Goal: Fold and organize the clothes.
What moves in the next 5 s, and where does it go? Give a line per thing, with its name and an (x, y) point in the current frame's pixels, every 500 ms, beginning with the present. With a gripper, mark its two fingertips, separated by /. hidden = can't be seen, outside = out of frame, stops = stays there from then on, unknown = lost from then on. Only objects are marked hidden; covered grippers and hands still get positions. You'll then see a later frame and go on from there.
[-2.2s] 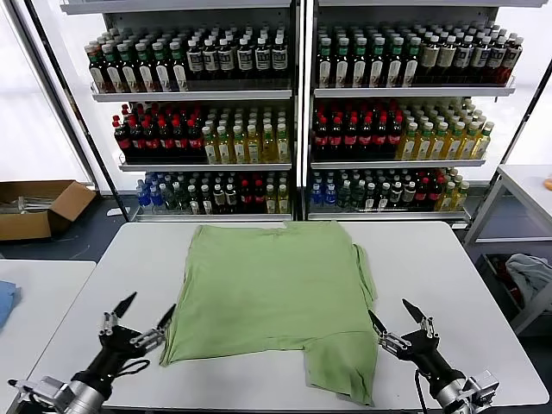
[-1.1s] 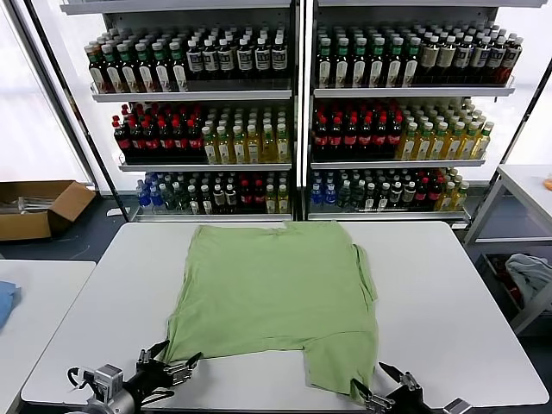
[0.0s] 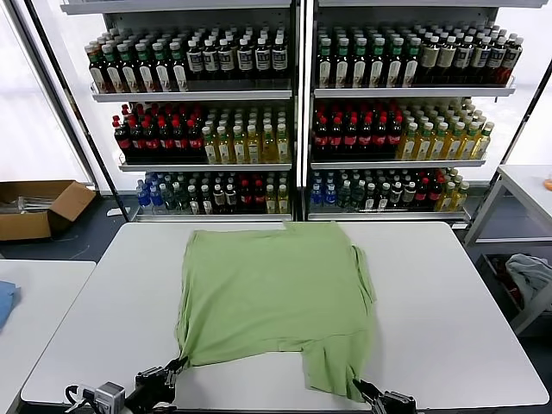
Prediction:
green polo shirt: (279, 300) (277, 303) (276, 305) (274, 308) (273, 309) (271, 311) (271, 296) (269, 285) stops
robot's left gripper: (183, 360)/(185, 360) (178, 368)/(180, 369) (176, 367)/(178, 368) (177, 365)/(179, 365) (173, 366)/(175, 366) (163, 361)/(165, 361) (169, 325)/(171, 326) (175, 303)/(177, 304) (163, 294)/(176, 296) (142, 312)/(174, 315) (152, 324)/(171, 325)
robot's right gripper: (359, 385)/(357, 386) (368, 396)/(365, 398) (381, 380)/(360, 391) (363, 389)/(355, 393) (356, 398)/(354, 399) (359, 374)/(357, 375) (352, 309)/(350, 310) (336, 272)/(335, 273) (350, 268)/(336, 271) (369, 299)/(341, 307) (361, 316)/(349, 319)

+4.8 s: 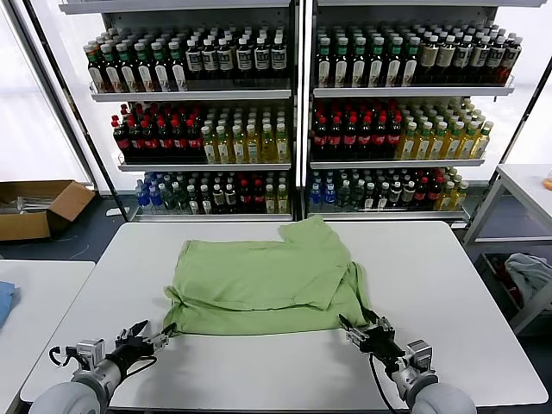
green polo shirt: (268, 284) (268, 287) (267, 295) (266, 323) stops
robot's left gripper: (146, 322)/(173, 324) (162, 326)/(170, 326) (159, 334)/(161, 334) (148, 369)/(151, 369) (128, 368)/(148, 371) (135, 323)/(168, 334) (163, 294)/(189, 306) (175, 277)/(199, 288) (177, 267)/(201, 277) (181, 273)/(198, 280) (189, 272)/(193, 273)
robot's right gripper: (364, 311)/(345, 317) (358, 318)/(355, 319) (363, 326)/(361, 327) (373, 369)/(370, 370) (392, 346)/(372, 354) (385, 282)/(359, 294) (362, 259)/(340, 270) (344, 249)/(323, 258) (340, 245)/(320, 254) (334, 254)/(321, 259) (325, 256)/(323, 256)

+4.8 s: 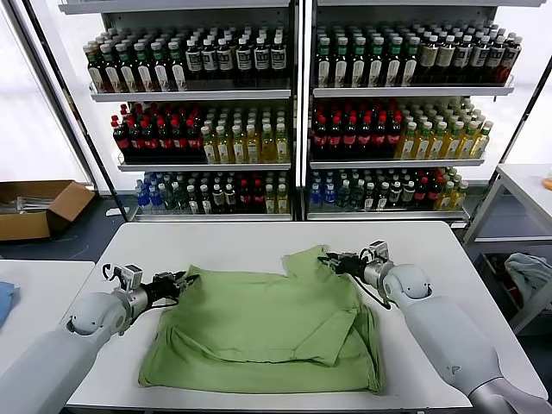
green polo shirt: (265, 328) (263, 325) (262, 326) (261, 339) (261, 350) (263, 352) (264, 352) (241, 348) (182, 340) (122, 331) (139, 333)
robot's left gripper: (188, 275)/(197, 279) (189, 265)/(190, 265) (185, 267)/(187, 268) (174, 293)/(176, 294) (158, 327)/(166, 331) (128, 326)/(157, 336) (134, 340)/(170, 339) (156, 351)/(175, 348) (145, 341)/(147, 341) (10, 303)/(13, 302) (87, 279)/(90, 279)
robot's right gripper: (328, 257)/(322, 259) (325, 248)/(323, 249) (334, 253)/(333, 254) (353, 289)/(351, 289) (366, 332)/(361, 333) (433, 298)/(410, 303) (480, 300)/(445, 301) (488, 301)/(453, 301) (485, 301)/(450, 302) (477, 297)/(442, 298) (484, 303)/(448, 304)

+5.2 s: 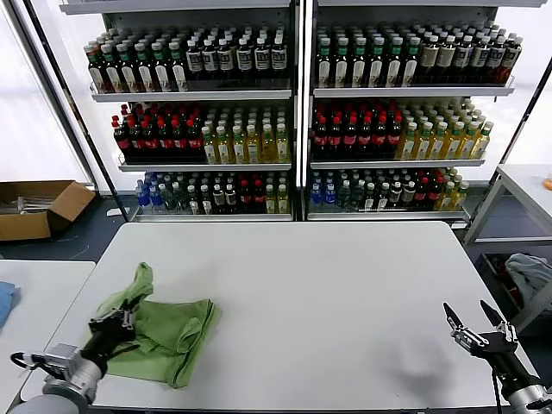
green polo shirt: (154, 336) (155, 340) (158, 340) (159, 341) (159, 340) (160, 340) (158, 338) (92, 322) (58, 309) (98, 318) (171, 331)
robot's left gripper: (129, 292)/(131, 292) (186, 321)/(188, 321) (198, 323)/(219, 331) (111, 307)/(148, 311) (108, 323)/(143, 323) (114, 324)/(139, 323) (122, 322)/(127, 321) (64, 301)/(67, 300) (1, 266)/(5, 266) (117, 298)/(120, 298) (220, 325)/(222, 324)
robot's right gripper: (485, 305)/(450, 305) (485, 304)/(449, 305) (486, 301)/(450, 302) (479, 302)/(444, 303) (479, 303)/(444, 305) (480, 302)/(445, 304) (477, 300)/(442, 302) (479, 297)/(444, 299) (482, 296)/(447, 298) (483, 296)/(447, 298) (463, 299)/(428, 304)

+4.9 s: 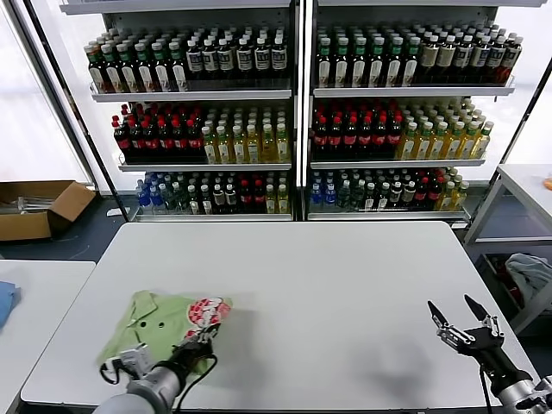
green polo shirt: (164, 331) (200, 329) (208, 330) (208, 330) (225, 333) (241, 335) (253, 337) (265, 339) (270, 340) stops
robot's left gripper: (206, 324)/(208, 324) (251, 313)/(254, 312) (236, 306)/(254, 299) (185, 295)/(212, 281) (171, 295)/(199, 281) (168, 297)/(197, 282) (165, 300)/(194, 284) (158, 293)/(188, 279) (156, 297)/(186, 283) (152, 297)/(182, 282) (131, 290)/(164, 277)
robot's right gripper: (472, 299)/(436, 303) (417, 300)/(384, 308) (354, 311)/(324, 319) (284, 327)/(256, 336) (262, 335)/(251, 340) (305, 332)/(304, 333) (334, 339)/(331, 340) (357, 313)/(338, 323) (311, 295)/(282, 309) (301, 312)/(272, 328) (352, 263)/(319, 272)

